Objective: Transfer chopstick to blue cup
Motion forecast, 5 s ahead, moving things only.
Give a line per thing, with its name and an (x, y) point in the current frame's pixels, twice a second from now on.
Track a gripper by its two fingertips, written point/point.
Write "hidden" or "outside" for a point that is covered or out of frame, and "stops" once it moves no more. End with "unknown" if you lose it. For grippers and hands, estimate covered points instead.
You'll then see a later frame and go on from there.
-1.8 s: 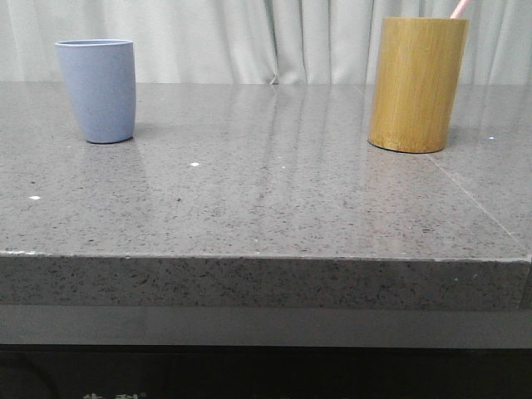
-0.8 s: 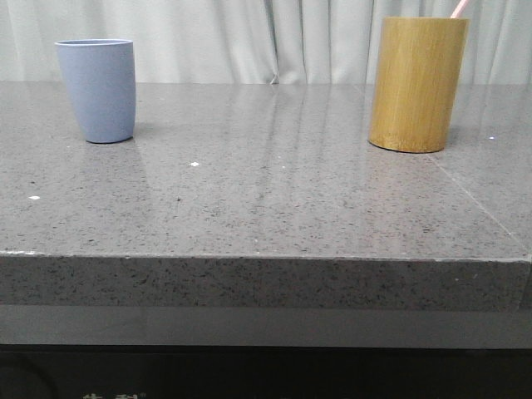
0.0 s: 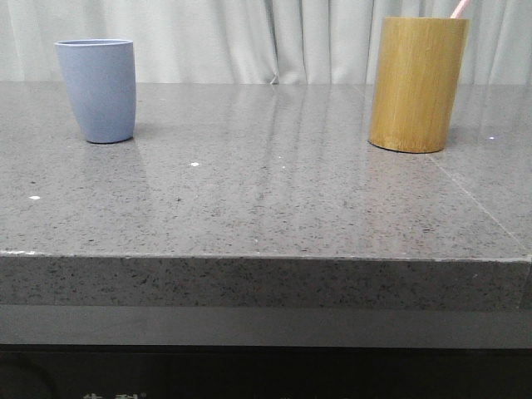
blue cup: (98, 90) (98, 90) (98, 90) (98, 90) (98, 89) (100, 87) (102, 84) (156, 65) (235, 76) (261, 94) (256, 96)
black gripper: outside outside outside outside outside outside (64, 52)/(76, 53) (116, 34)/(129, 34) (196, 46)/(208, 45) (218, 64)/(240, 64) (204, 65)/(241, 65)

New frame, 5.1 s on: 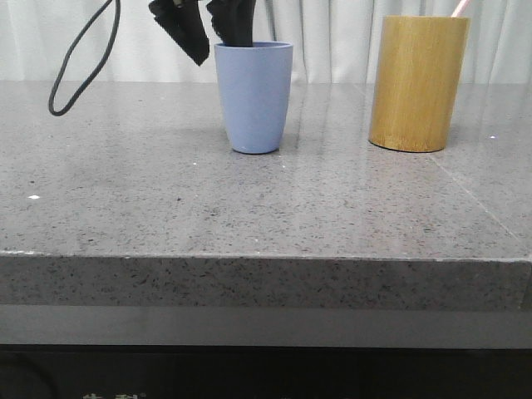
pink chopstick: (446, 32) (446, 32) (446, 32) (446, 32) (444, 27) (440, 8) hidden hidden (242, 30) (239, 37) (239, 37)

